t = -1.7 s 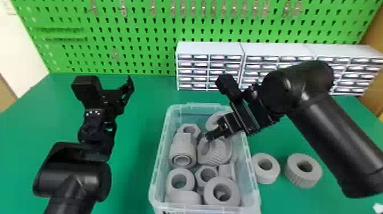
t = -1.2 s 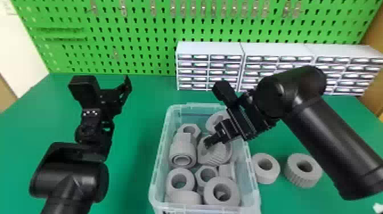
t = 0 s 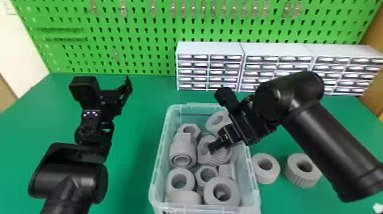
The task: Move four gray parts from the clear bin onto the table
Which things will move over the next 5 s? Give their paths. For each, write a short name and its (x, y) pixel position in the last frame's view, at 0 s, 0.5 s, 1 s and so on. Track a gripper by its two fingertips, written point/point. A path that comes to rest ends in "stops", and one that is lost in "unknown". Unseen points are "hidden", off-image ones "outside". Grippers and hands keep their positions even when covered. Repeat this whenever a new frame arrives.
gray ribbed ring: (212, 151) (208, 151) (206, 151) stops
robot's right gripper: (210, 150)/(225, 144) (211, 152)/(226, 146) (208, 150)/(223, 145) (203, 150)/(218, 145) (195, 150)/(210, 146) (192, 150)/(207, 147) (191, 154)/(206, 150) (193, 152)/(201, 151) (192, 149)/(207, 146) (194, 148)/(209, 143) (199, 148)/(214, 143)

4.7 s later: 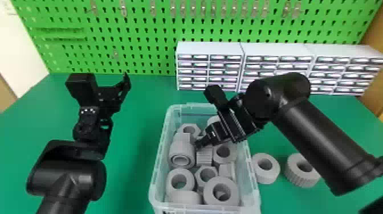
robot's left gripper: (97, 74)/(126, 73) (99, 69)/(129, 70) (102, 67)/(131, 68) stops
robot's right gripper: (197, 147)/(212, 142) (199, 150)/(214, 145) (197, 152)/(212, 148) (199, 154)/(208, 152) (200, 154)/(207, 153) (197, 149)/(204, 147) (194, 143)/(200, 141) (195, 140)/(199, 139) (196, 148)/(208, 146) (195, 149)/(210, 146) (195, 153)/(209, 149)

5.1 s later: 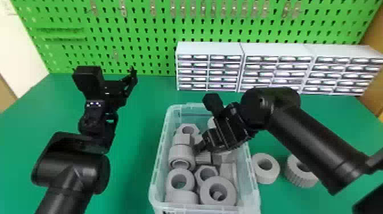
gray ribbed ring: (203, 149) (202, 148) (198, 143) (197, 138) (198, 125) (204, 113) (219, 105) (238, 103) (257, 107) (273, 115) (280, 128)
gray flanged nut: (224, 153) (225, 151) (225, 146) (224, 150) (216, 152) (212, 153) stops
robot's left gripper: (104, 67)/(133, 68) (103, 68)/(132, 69) (103, 69)/(132, 69) (103, 69)/(132, 69) (103, 69)/(132, 70) (103, 72)/(132, 73) (103, 75)/(132, 75) stops
robot's right gripper: (195, 153)/(208, 149) (195, 151)/(208, 148) (191, 139)/(198, 137) (189, 135)/(196, 133) (185, 122)/(191, 121) (192, 111)/(199, 110) (209, 103)/(216, 102) (228, 99)/(235, 99) (247, 103)/(254, 104) (265, 109)/(273, 109) (271, 122)/(278, 123)

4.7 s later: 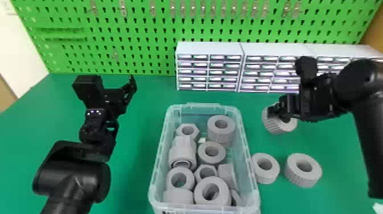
gray ribbed ring: (279, 119) (280, 133) (278, 142) (276, 143) (274, 143) (271, 144) stops
robot's right gripper: (269, 113)/(277, 114) (270, 127)/(277, 129) (268, 136)/(275, 137) (266, 137)/(273, 139) (261, 136)/(277, 139) (258, 123)/(275, 126) (250, 103)/(268, 103) (241, 97)/(259, 96) (233, 94)/(250, 92) (221, 103)/(239, 99) (212, 114)/(230, 108)

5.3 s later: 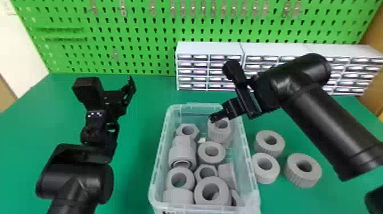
gray ribbed ring: (221, 129) (221, 129) (221, 129) (221, 129) (221, 129) (221, 132) (220, 133) (217, 129) (212, 116) (217, 105) (227, 100)
robot's left gripper: (102, 79)/(131, 77) (103, 78)/(132, 76) (104, 77)/(133, 75) (105, 76)/(134, 74) (105, 75)/(133, 73) (104, 74)/(133, 72) (103, 74)/(132, 73) (102, 77)/(131, 76) (101, 78)/(130, 76) (98, 79)/(127, 77) (94, 80)/(123, 77)
robot's right gripper: (211, 119)/(229, 112) (208, 124)/(227, 114) (206, 128)/(226, 118) (203, 131)/(222, 119) (202, 137)/(221, 124) (203, 140)/(221, 128) (207, 140)/(215, 135) (205, 134)/(211, 130) (199, 121)/(204, 118) (204, 110)/(210, 107) (212, 104)/(219, 101)

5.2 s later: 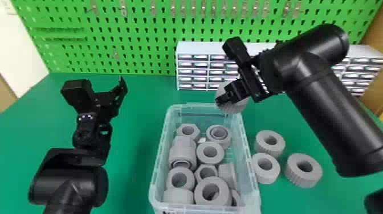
gray ribbed ring: (232, 98) (255, 96) (279, 96) (304, 106) (319, 120) (324, 134) (333, 146) (333, 153) (333, 162) stops
robot's left gripper: (93, 80)/(122, 78) (94, 81)/(124, 79) (96, 80)/(125, 78) (96, 81)/(125, 78) (98, 82)/(127, 79) (99, 83)/(128, 80) (101, 85)/(129, 82) stops
robot's right gripper: (218, 101)/(225, 98) (240, 95)/(247, 92) (261, 97)/(269, 95) (286, 104)/(295, 104) (302, 118)/(311, 118) (309, 131)/(317, 132) (318, 143)/(326, 144) (318, 150)/(326, 151) (317, 158)/(325, 159) (311, 155)/(329, 157) (306, 133)/(324, 134)

